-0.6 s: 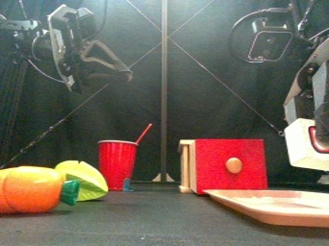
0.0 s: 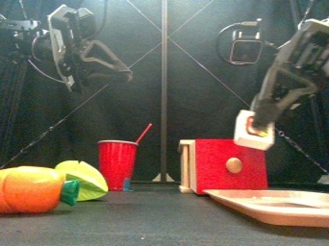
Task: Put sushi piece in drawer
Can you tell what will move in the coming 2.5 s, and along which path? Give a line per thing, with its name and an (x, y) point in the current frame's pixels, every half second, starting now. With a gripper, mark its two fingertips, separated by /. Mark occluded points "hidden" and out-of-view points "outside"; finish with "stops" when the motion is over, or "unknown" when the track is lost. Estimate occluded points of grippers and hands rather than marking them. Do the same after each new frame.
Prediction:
white toy sushi piece: (254, 130) (224, 107) (227, 116) hidden hidden hidden
right gripper: (259, 128)/(252, 122) (222, 105)/(222, 102) (225, 116)/(225, 110) (229, 127)/(224, 118) stops

